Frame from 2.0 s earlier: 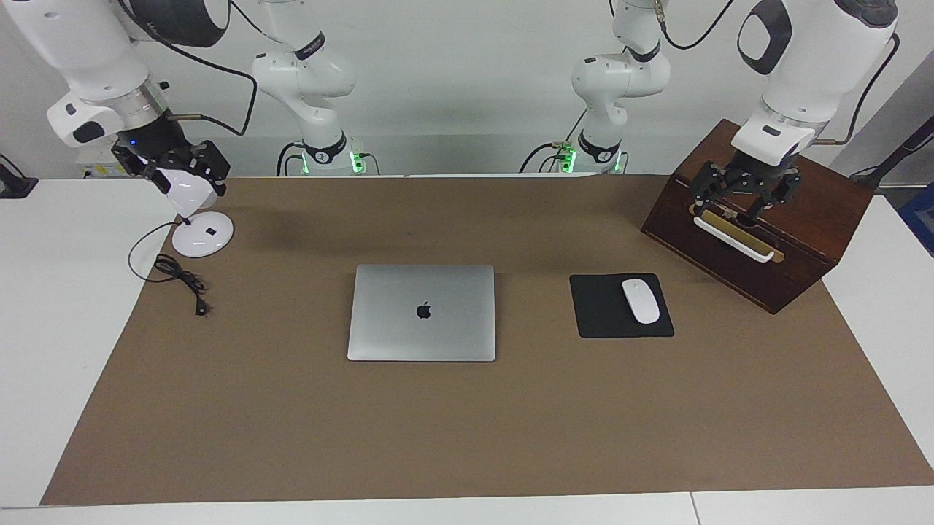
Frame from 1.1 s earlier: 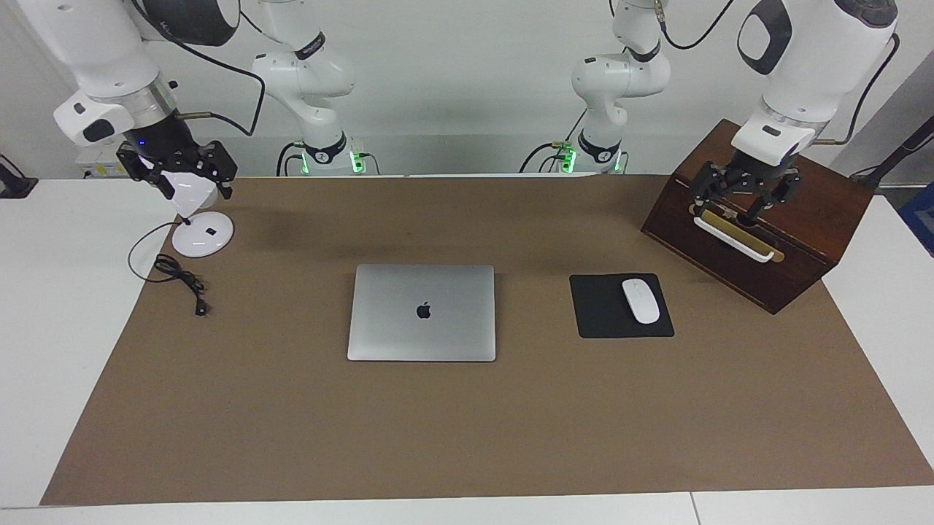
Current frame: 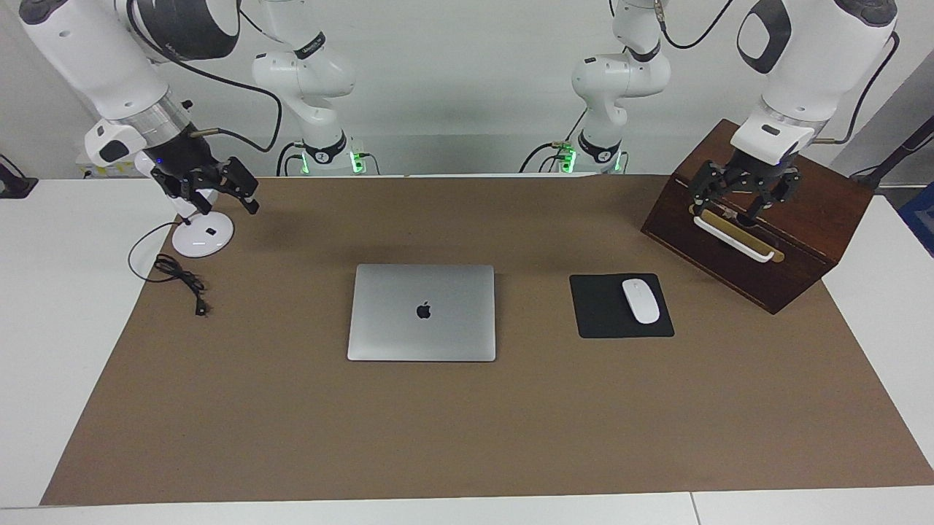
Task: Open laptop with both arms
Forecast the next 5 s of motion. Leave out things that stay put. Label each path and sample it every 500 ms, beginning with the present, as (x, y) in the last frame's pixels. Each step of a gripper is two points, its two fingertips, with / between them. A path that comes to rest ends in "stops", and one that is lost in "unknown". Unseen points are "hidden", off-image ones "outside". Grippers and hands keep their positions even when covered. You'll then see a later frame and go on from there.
robot's left gripper: (700, 211)/(750, 213) (701, 212)/(750, 213) (638, 228)/(688, 241) (632, 222)/(685, 237) (670, 237)/(683, 240) (650, 248)/(651, 249) (589, 238)/(589, 238) (538, 230)/(538, 230) (520, 249)/(520, 249) (504, 254)/(504, 255) (492, 267)/(492, 267)
robot's right gripper: (210, 211)/(254, 211) (241, 215)/(274, 216) (300, 218)/(321, 224) (366, 213)/(380, 222) (377, 219)/(390, 228) (376, 226)/(385, 236) (375, 235)/(384, 246) (381, 240)/(390, 251) (382, 244)/(391, 255) (382, 247)/(390, 258) (386, 252)/(395, 264)

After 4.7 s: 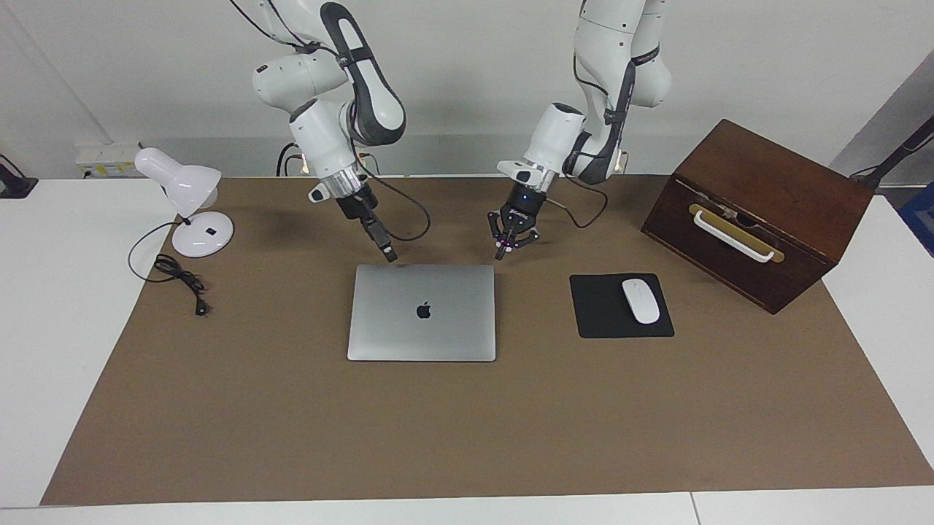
robot's left gripper: (498, 260)/(498, 260) (489, 271)/(490, 271) (486, 277)/(486, 278) stops
robot's right gripper: (385, 249)/(393, 260) (387, 254)/(396, 266) (389, 260)/(398, 271) (389, 265)/(398, 277) (386, 270)/(395, 282) (386, 271)/(395, 283) (386, 271)/(396, 283) (388, 272)/(397, 284) (395, 277)/(403, 288) (408, 281)/(417, 290) (419, 289)/(428, 296)

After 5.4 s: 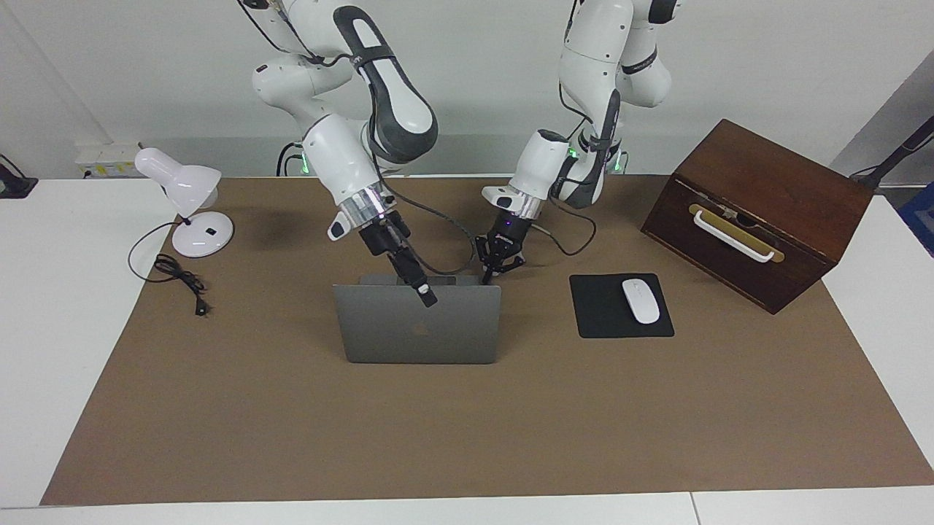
robot's left gripper: (485, 284)/(485, 284) (485, 284)/(485, 284) (485, 284)/(485, 284) (485, 284)/(485, 284) (485, 284)/(486, 285) (498, 287)/(498, 288) (533, 261)/(533, 262) (597, 228)/(598, 228) (644, 208)/(675, 213) (683, 202)/(733, 205) (694, 195)/(746, 198)
robot's right gripper: (423, 298)/(431, 304) (419, 306)/(426, 311) (416, 315)/(421, 319) (426, 313)/(431, 317) (468, 289)/(473, 293) (432, 298)/(456, 290) (364, 313)/(402, 303) (280, 286)/(327, 276) (219, 206)/(273, 203) (171, 193)/(229, 194) (174, 198)/(231, 199)

